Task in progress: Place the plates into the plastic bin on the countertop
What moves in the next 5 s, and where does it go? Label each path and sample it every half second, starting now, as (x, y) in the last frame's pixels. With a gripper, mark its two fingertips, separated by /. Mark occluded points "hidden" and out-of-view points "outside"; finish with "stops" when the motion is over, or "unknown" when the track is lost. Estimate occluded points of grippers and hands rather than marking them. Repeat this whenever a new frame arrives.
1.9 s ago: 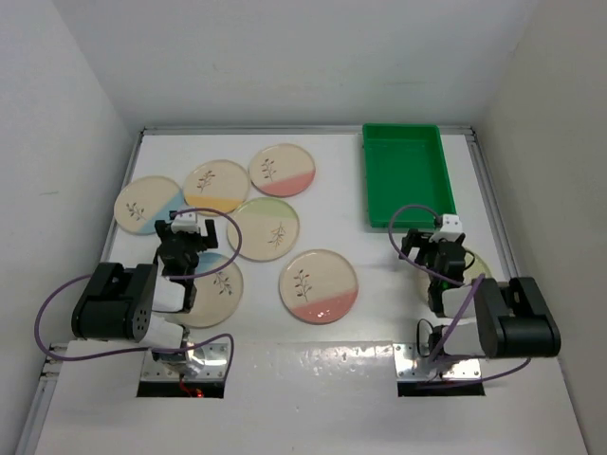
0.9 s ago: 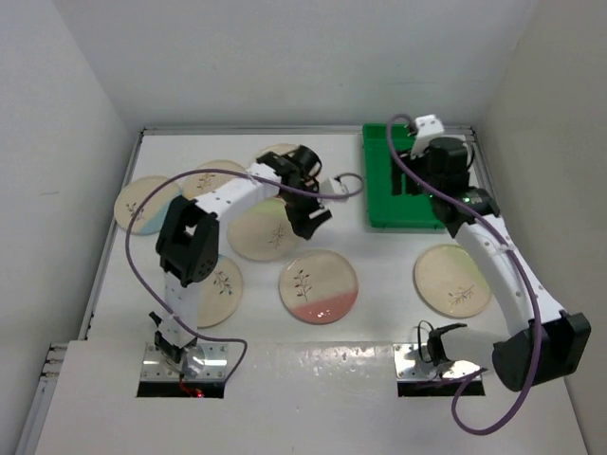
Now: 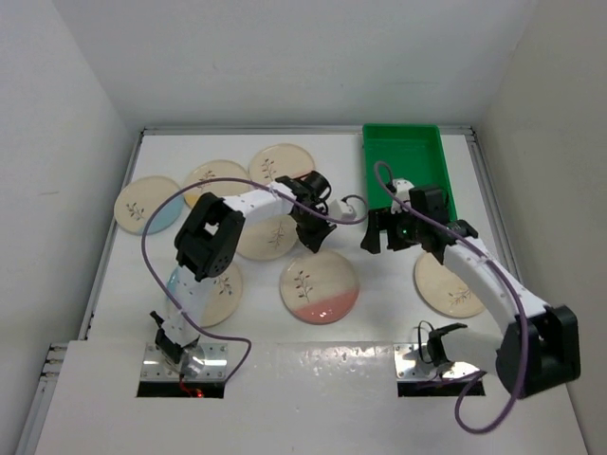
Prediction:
cream and pink plate: (320, 286) (320, 271) (320, 241) (391, 148) (404, 159) (403, 173) stops
cream and green plate: (263, 228) (263, 228) (263, 228) (263, 228) (263, 228) (263, 228) (263, 228) (274, 230) (274, 229) (298, 190) (372, 169)
robot's left gripper: (316, 250)/(316, 250) (315, 228)/(315, 228) (307, 207)/(310, 213) (242, 136)/(256, 146) (229, 193)/(243, 201) (229, 207)/(242, 211) (229, 229)/(236, 231) (247, 220)/(247, 220) (255, 201)/(255, 201) (248, 186)/(255, 192) (199, 207)/(216, 218)
robot's right gripper: (362, 245)/(386, 239) (344, 269)/(360, 269) (344, 263)/(345, 263) (402, 152)/(403, 154) (412, 183)/(413, 186) (416, 179)/(425, 191) (398, 159)/(415, 167) (325, 218)/(346, 217) (301, 227)/(309, 228) (306, 218)/(307, 219) (416, 162)/(417, 164)

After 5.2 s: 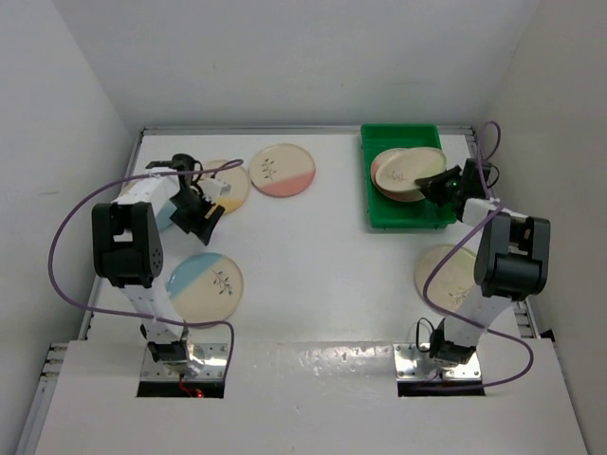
cream and blue plate: (204, 289) (204, 289) (204, 289) (204, 289) (217, 280) (237, 264) (254, 248) (364, 142) (409, 164) (405, 170) (405, 172)
robot's left gripper: (190, 232)/(207, 242) (177, 243)/(195, 252) (176, 247)/(193, 255) (183, 258)/(194, 263) (194, 263)/(194, 263) (228, 223)/(228, 223) (230, 220)/(231, 220) (158, 177)/(180, 180) (130, 199)/(152, 197) (121, 214)/(144, 209) (121, 217)/(146, 212)
robot's right gripper: (418, 181)/(418, 183) (413, 183)/(414, 187) (412, 185)/(419, 198) (411, 187)/(429, 204) (364, 178)/(389, 182) (277, 240)/(293, 238) (272, 254)/(274, 254) (386, 150)/(387, 152) (414, 175)/(415, 177) (408, 190)/(412, 198) (411, 194)/(426, 209)

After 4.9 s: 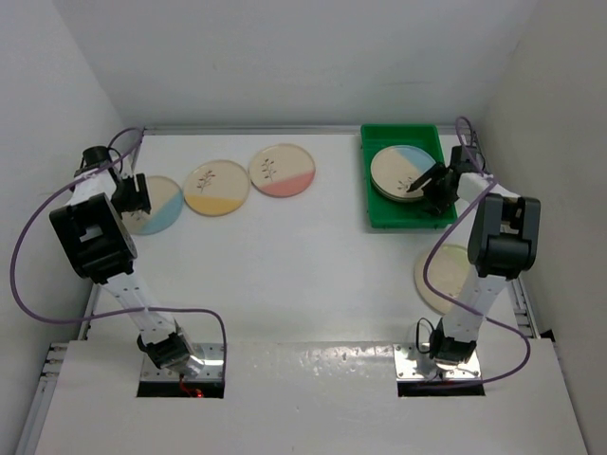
cream and blue plate: (149, 205) (149, 205) (151, 204) (161, 214) (187, 247) (208, 265) (226, 263) (244, 260) (341, 169) (406, 167) (405, 172)
cream and yellow plate: (216, 187) (216, 187) (218, 187) (226, 187) stops
robot's left gripper: (123, 217)/(147, 211) (108, 219)/(132, 211) (119, 209)/(126, 206) (127, 214)/(127, 214) (167, 240)/(168, 240) (192, 239)/(192, 239) (223, 227)/(223, 227) (226, 224)/(226, 224) (203, 172)/(224, 179) (199, 188)/(220, 189) (197, 183)/(218, 182)
robot's right gripper: (410, 192)/(423, 208) (411, 190)/(434, 202) (391, 187)/(416, 194) (372, 183)/(398, 185) (337, 203)/(362, 198) (318, 227)/(340, 220) (264, 246)/(281, 241) (266, 248)/(267, 248) (365, 171)/(366, 172) (424, 178)/(425, 180) (420, 189)/(428, 201)

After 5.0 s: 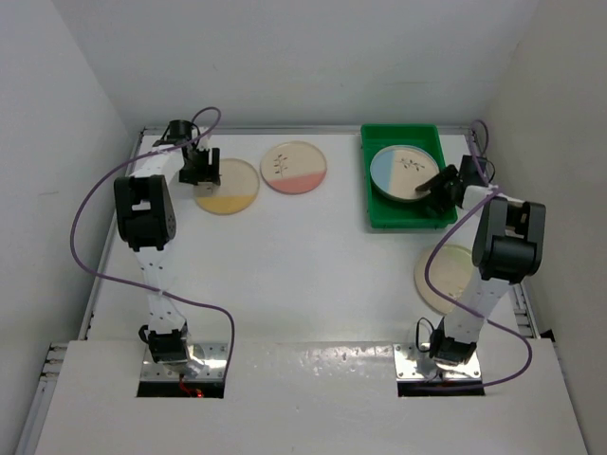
cream and yellow plate: (227, 186) (222, 185) (219, 185) (223, 187) (246, 205) (265, 243) (291, 227) (375, 140) (404, 167) (411, 172) (408, 169)
robot's left gripper: (197, 183)/(218, 182) (191, 183)/(212, 183) (179, 175)/(195, 175) (189, 188)/(200, 187) (216, 197)/(216, 197) (245, 211)/(245, 211) (243, 202)/(248, 207) (234, 163)/(247, 168) (261, 167)/(280, 172) stops
robot's right gripper: (420, 189)/(428, 201) (411, 182)/(428, 193) (395, 170)/(416, 176) (382, 165)/(404, 169) (315, 187)/(333, 184) (285, 226)/(296, 225) (306, 228)/(306, 229) (405, 155)/(405, 155) (424, 183)/(424, 184) (433, 189)/(434, 191) (418, 189)/(427, 199)

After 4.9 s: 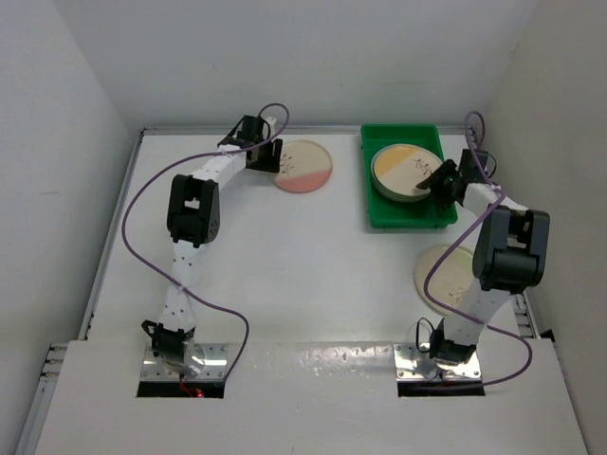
cream and pink plate: (300, 166) (300, 166) (299, 190) (260, 237) (253, 245) (257, 245) (262, 246) (274, 235) (324, 209) (374, 182) (407, 165)
robot's left gripper: (262, 167)/(278, 170) (267, 168)/(276, 169) (272, 173)/(272, 173) (269, 201)/(269, 201) (258, 202)/(263, 210) (253, 214)/(253, 214) (257, 207)/(257, 207) (251, 195)/(256, 201) (239, 184)/(247, 190) stops
robot's right gripper: (421, 187)/(429, 197) (420, 189)/(431, 197) (402, 178)/(420, 184) (311, 210)/(332, 207) (281, 238)/(296, 238) (287, 239)/(304, 239) (284, 235)/(291, 236) (304, 222)/(305, 222) (422, 174)/(422, 176) (425, 179)/(429, 188) (430, 185)/(436, 191)

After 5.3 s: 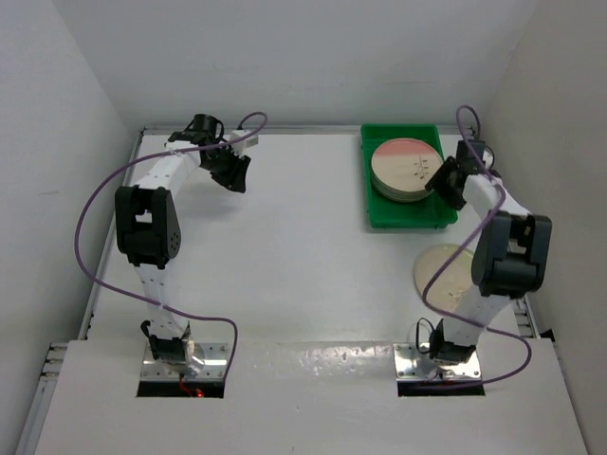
cream and green plate: (453, 281) (453, 281) (453, 281) (418, 278) (351, 274) (293, 274) (270, 275) (271, 270) (288, 237) (343, 173) (415, 157)
robot's left gripper: (237, 184)/(245, 190) (240, 185)/(247, 190) (240, 188)/(247, 194) (240, 188)/(247, 194) (239, 188)/(247, 194) (253, 206)/(263, 219) (257, 242)/(260, 247) (261, 234)/(261, 234) (263, 219)/(263, 219) (229, 159)/(240, 166) (228, 169)/(240, 175)
robot's right gripper: (433, 192)/(448, 203) (490, 278)/(490, 278) (508, 288)/(508, 288) (479, 281)/(479, 281) (404, 267)/(404, 267) (329, 219)/(331, 220) (346, 229)/(358, 230) (307, 249)/(324, 248) (296, 250)/(297, 250) (367, 173)/(369, 174) (423, 172)/(424, 174)

